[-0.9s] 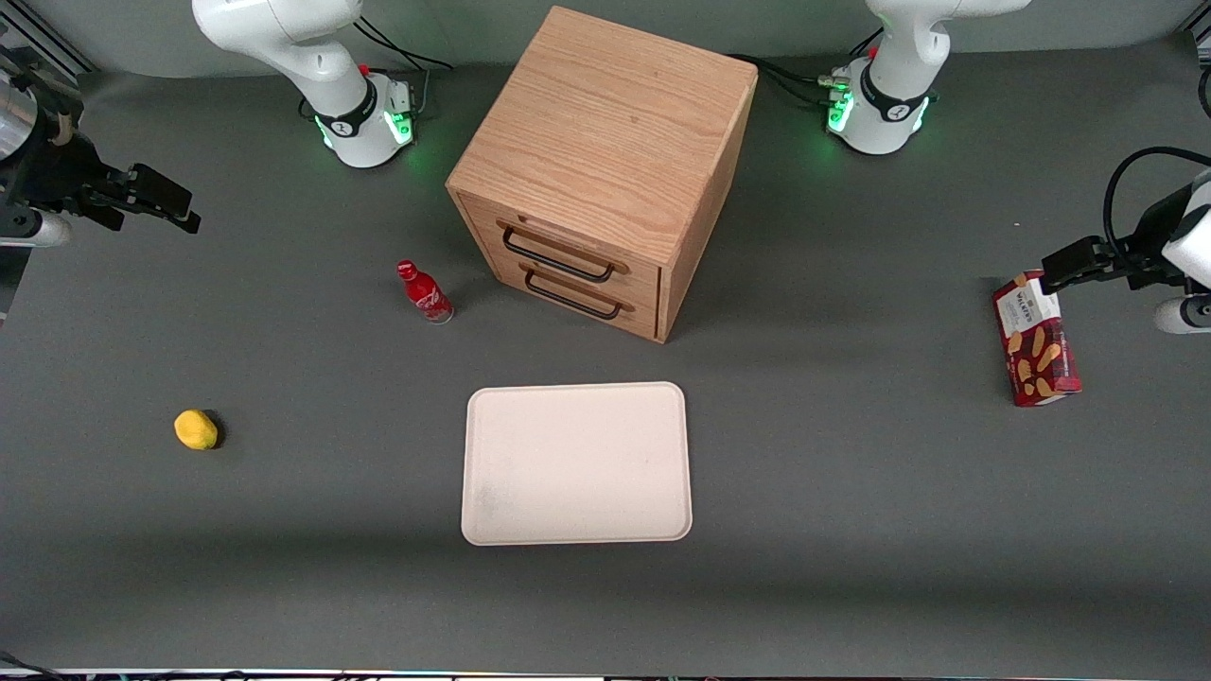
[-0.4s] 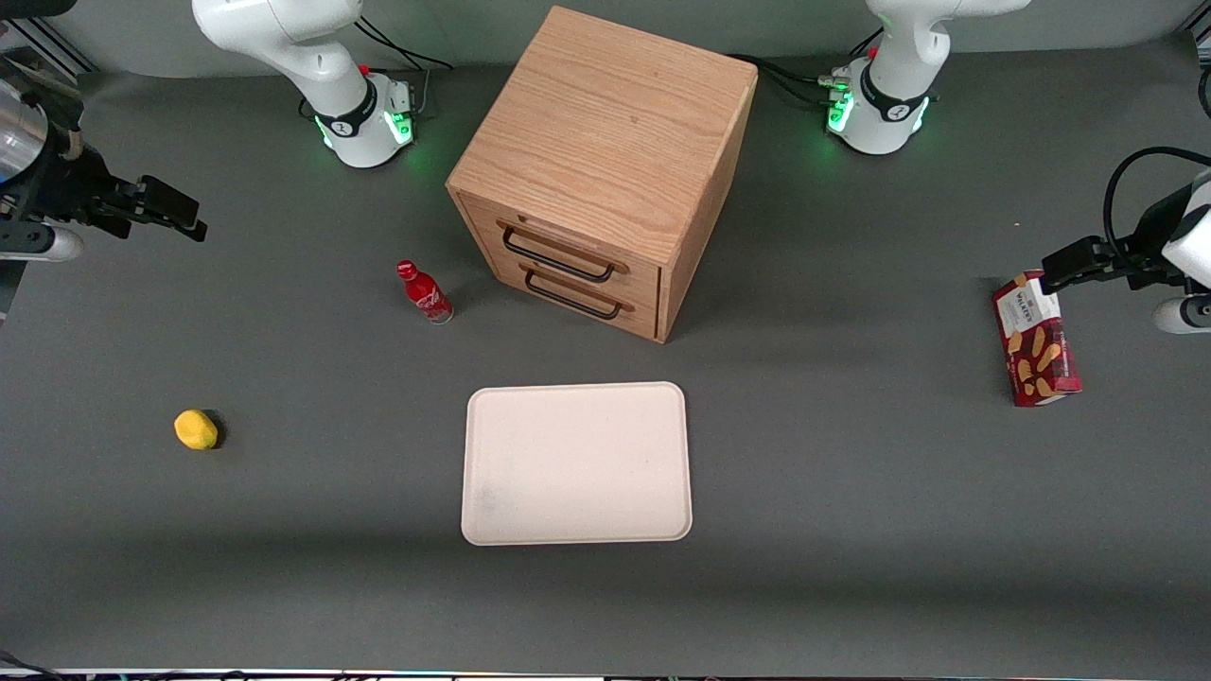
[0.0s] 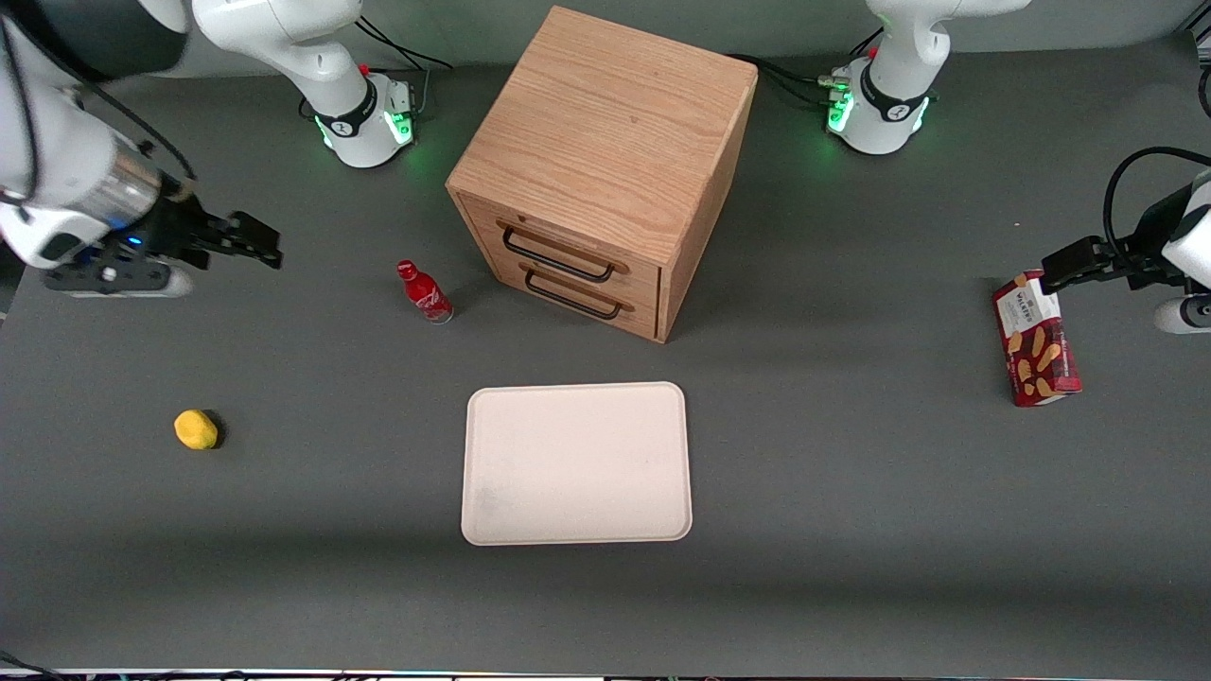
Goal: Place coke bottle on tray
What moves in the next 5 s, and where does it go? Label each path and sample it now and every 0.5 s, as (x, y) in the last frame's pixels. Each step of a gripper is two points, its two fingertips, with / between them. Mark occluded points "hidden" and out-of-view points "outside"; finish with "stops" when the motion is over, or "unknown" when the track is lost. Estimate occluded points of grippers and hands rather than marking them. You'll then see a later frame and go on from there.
red coke bottle: (426, 293) (426, 293) (426, 293) (426, 293) (427, 296) (424, 304) (398, 320) (387, 365) (417, 434) (449, 483) (476, 499)
gripper: (212, 263)/(278, 262) (325, 285)/(383, 284) (376, 281)/(429, 279) (383, 277)/(434, 276) (402, 279)/(421, 279) (402, 290)/(419, 289) (368, 295)/(389, 295) (340, 347)/(364, 346) (379, 427)/(402, 424) (420, 476)/(441, 472) (448, 487)/(467, 484)

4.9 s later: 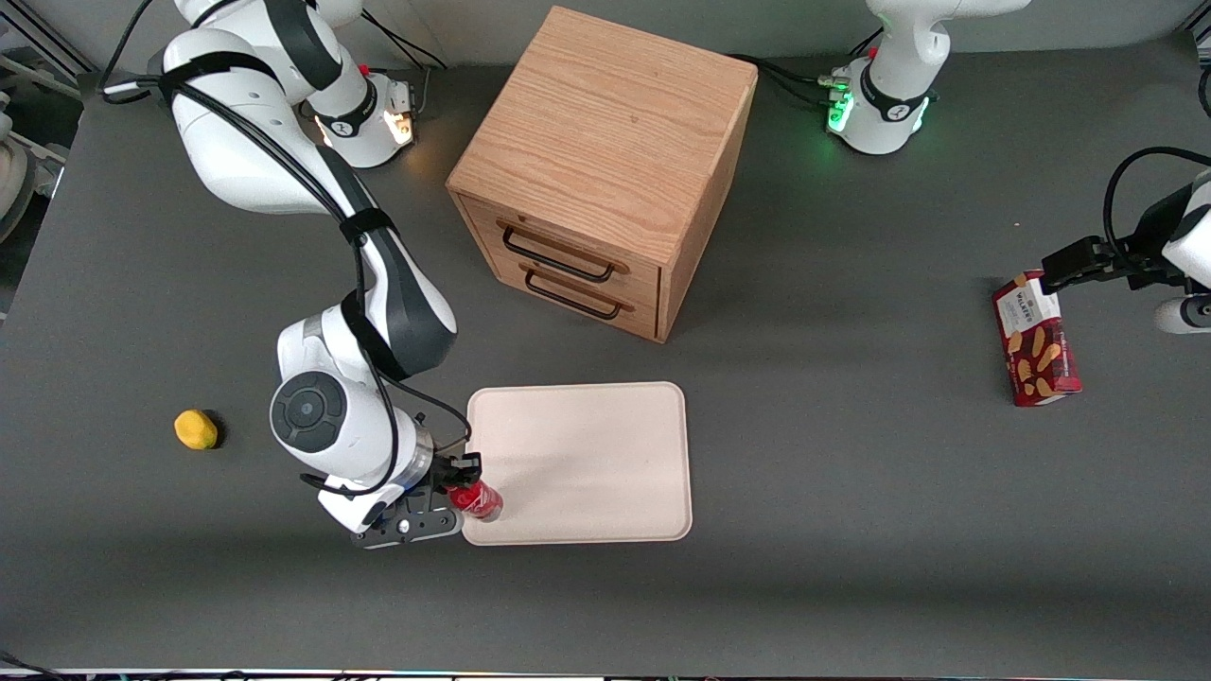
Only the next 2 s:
gripper: (447, 488)/(466, 484) (454, 492)/(473, 489) (437, 504)/(491, 494) (368, 469)/(431, 462) (233, 301)/(298, 303)

